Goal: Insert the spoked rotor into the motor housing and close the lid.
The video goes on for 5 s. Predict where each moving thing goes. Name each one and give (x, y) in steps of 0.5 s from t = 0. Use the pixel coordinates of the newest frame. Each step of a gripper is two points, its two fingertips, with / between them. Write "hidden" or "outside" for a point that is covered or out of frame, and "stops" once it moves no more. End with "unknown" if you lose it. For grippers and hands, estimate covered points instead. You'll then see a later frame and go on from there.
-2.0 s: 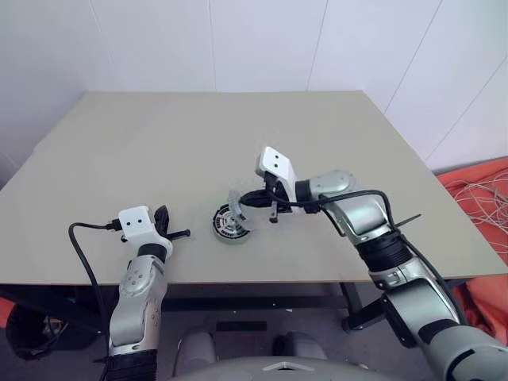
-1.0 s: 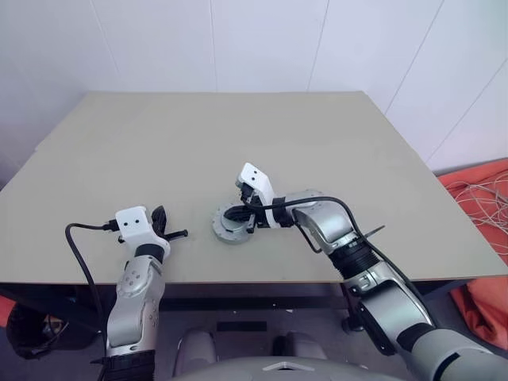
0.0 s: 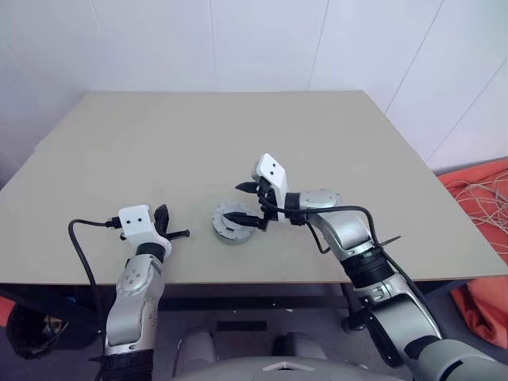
left gripper: (164, 205)/(166, 205) (178, 213)/(180, 214) (192, 222)/(195, 223) (201, 228)/(203, 229) (202, 228)/(204, 230) (202, 229)/(205, 230) (204, 228)/(206, 229) (201, 199)/(202, 201) (228, 209)/(229, 211) (241, 213)/(243, 215) (239, 213)/(240, 215)
right gripper: (222, 215)/(235, 187) (223, 219)/(235, 193) (224, 223)/(236, 199) (225, 226)/(236, 202) (227, 227)/(237, 203) (229, 228)/(237, 203) (234, 230)/(241, 204) stops

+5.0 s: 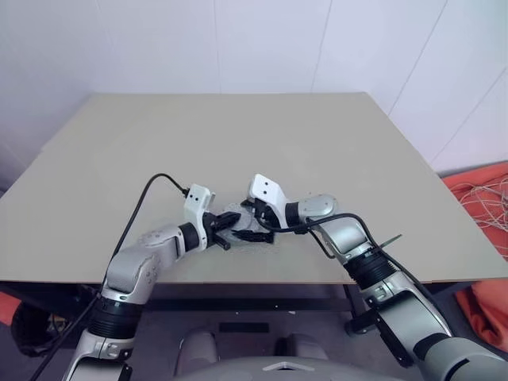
right gripper: (231, 233)/(240, 204) (245, 240)/(252, 210) (253, 229)/(258, 211) (256, 215)/(259, 214) (248, 215)/(258, 221) (241, 214)/(260, 227) (247, 216)/(258, 229) (248, 215)/(256, 225) (244, 213)/(254, 226) (239, 206)/(253, 226) (234, 207)/(249, 227)

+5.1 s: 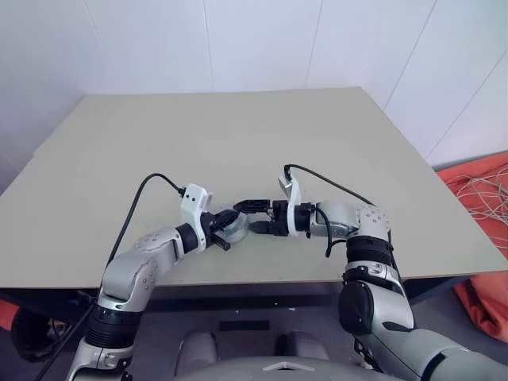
gray round lid: (229, 216) (226, 215) (226, 214) (226, 206) (227, 194) (221, 183) (214, 183) (213, 184) (212, 185) (210, 186) (205, 185)
round motor housing: (229, 224) (227, 222) (227, 221) (227, 213) (228, 200) (221, 190) (215, 189) (214, 190) (213, 192) (211, 192) (206, 191)
left gripper: (238, 210)/(240, 213) (237, 208)/(238, 210) (235, 206)/(237, 209) (225, 200)/(226, 203) (200, 204)/(200, 210) (190, 204)/(190, 217) (197, 197)/(200, 215) (203, 189)/(205, 208) (209, 182)/(211, 201) (210, 178)/(211, 198) (204, 178)/(206, 198)
right gripper: (233, 207)/(248, 227) (237, 218)/(245, 226) (237, 217)/(245, 225) (238, 207)/(245, 217) (240, 194)/(246, 204) (235, 185)/(240, 195) (230, 184)/(236, 196) (229, 185)/(235, 197) (228, 187)/(235, 198) (231, 186)/(239, 200) (240, 182)/(249, 203)

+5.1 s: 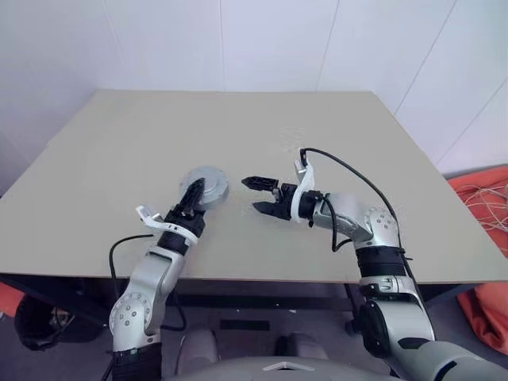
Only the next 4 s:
gray round lid: (204, 185) (174, 190) (154, 201) (141, 208) (140, 211) stops
round motor housing: (205, 191) (175, 196) (154, 206) (142, 213) (141, 216) stops
left gripper: (203, 178)/(205, 198) (174, 181)/(176, 200) (153, 190)/(155, 209) (141, 198)/(142, 215) (143, 206)/(141, 224) (145, 214)/(140, 233) (166, 206)/(151, 229) (187, 184)/(154, 204) (186, 190)/(149, 190)
right gripper: (241, 181)/(252, 204) (243, 185)/(255, 207) (242, 186)/(254, 208) (241, 187)/(253, 208) (241, 187)/(253, 209) (240, 188)/(253, 209) (245, 186)/(260, 204) (259, 182)/(281, 190) (280, 185)/(308, 174)

